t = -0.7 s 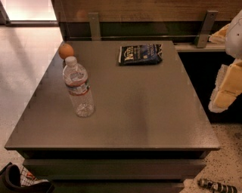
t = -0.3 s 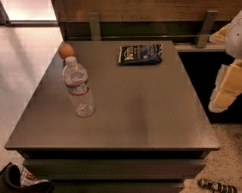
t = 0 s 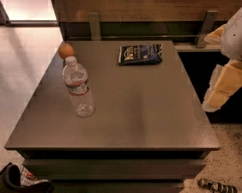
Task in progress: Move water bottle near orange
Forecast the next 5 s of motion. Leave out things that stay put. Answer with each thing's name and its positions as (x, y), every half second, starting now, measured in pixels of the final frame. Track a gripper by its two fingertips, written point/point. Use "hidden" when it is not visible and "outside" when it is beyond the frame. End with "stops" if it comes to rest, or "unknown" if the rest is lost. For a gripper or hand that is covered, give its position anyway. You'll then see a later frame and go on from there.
robot gripper with yellow fingers: (207, 108)/(205, 39) (177, 106)/(181, 42) (153, 107)/(161, 48) (133, 111)/(142, 55) (126, 112)/(135, 57) (109, 108)/(120, 60) (95, 107)/(109, 63) (82, 109)/(97, 65) (72, 105)/(84, 71) (65, 98)/(74, 78) (65, 96)/(71, 80)

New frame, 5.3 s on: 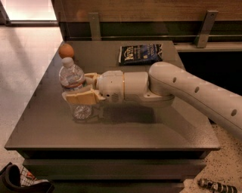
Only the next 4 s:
clear plastic water bottle: (76, 90) (78, 78) (82, 54) (82, 36) (85, 27) (89, 33) (88, 36) (83, 39) (82, 38)
robot gripper with yellow fingers: (64, 96)/(71, 81) (67, 83)/(73, 69) (72, 58)/(78, 45) (72, 39)/(78, 29) (75, 29)/(81, 21) (80, 34)/(86, 27) (79, 38)/(84, 30) (75, 41)/(79, 33) (73, 41)/(78, 33)

